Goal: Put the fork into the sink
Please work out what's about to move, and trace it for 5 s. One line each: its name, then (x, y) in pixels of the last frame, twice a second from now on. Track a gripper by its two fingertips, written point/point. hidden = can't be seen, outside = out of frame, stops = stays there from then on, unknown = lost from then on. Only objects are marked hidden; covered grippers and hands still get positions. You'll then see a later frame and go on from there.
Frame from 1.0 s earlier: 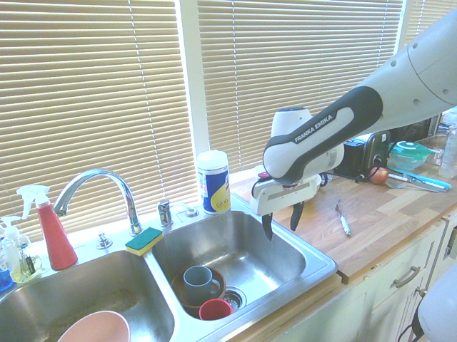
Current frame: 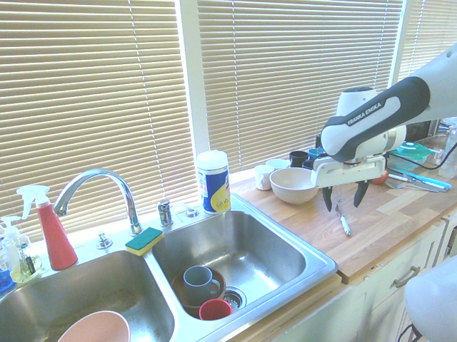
silver fork: (343, 219) (343, 219) (343, 219) (343, 219) (343, 219) (343, 219) (342, 216) (342, 198) (343, 180) (265, 181) (238, 218)
robot gripper: (330, 212)/(356, 207) (331, 216)/(357, 213) (332, 220)/(358, 219) (332, 224)/(358, 224) (332, 226)/(357, 226) (336, 228)/(351, 228) (340, 225)/(347, 225) (342, 206)/(349, 206) (343, 187)/(350, 187) (265, 188)/(271, 185) (238, 223)/(243, 221)

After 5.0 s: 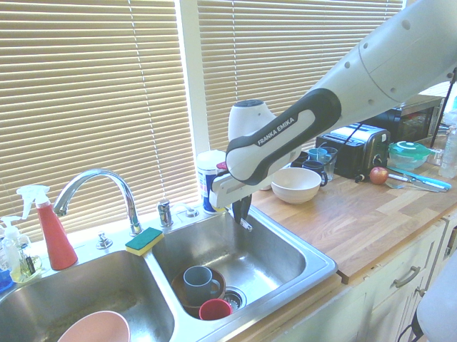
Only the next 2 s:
silver fork: (238, 218) (243, 253) (247, 276) (251, 289) (252, 294)
robot gripper: (238, 223)/(243, 221) (243, 259)/(248, 256) (248, 281)/(253, 278) (253, 295)/(258, 292) (254, 300)/(259, 296)

